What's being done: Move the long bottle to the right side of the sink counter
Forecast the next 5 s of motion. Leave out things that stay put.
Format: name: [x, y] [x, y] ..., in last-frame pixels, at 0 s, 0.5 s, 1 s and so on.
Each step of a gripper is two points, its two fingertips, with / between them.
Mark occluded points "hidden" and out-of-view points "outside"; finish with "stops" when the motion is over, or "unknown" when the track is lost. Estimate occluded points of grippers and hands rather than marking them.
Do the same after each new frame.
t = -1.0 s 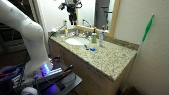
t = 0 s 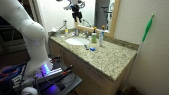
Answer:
gripper: [81, 22]/[76, 22] [83, 21]/[79, 21] [89, 17]/[84, 17] [90, 20]/[86, 20] [91, 23]/[87, 23] [93, 25]/[88, 25] [96, 26]/[92, 25] [96, 27]/[92, 26] [97, 29]/[93, 28] [97, 30]/[93, 29] [96, 31]/[93, 29]

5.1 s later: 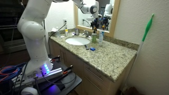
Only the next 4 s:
long bottle with orange cap: [95, 34] [95, 32] [96, 28] [99, 16] [105, 11] [104, 25] [102, 39] [101, 49] [101, 49]
blue razor: [86, 47] [86, 47] [86, 47] [86, 47] [86, 47] [86, 47] [86, 47] [82, 47] [72, 45]
small blue case: [93, 49] [93, 49] [93, 49] [93, 49] [92, 49] [91, 49] [90, 48] [87, 48] [81, 46]
gripper: [96, 31]/[93, 30] [96, 31]/[94, 30] [97, 25]/[95, 24] [100, 9]/[98, 10] outside [115, 20]/[114, 19] [111, 35]/[111, 33] [110, 42]/[110, 41] [107, 41]/[109, 38]

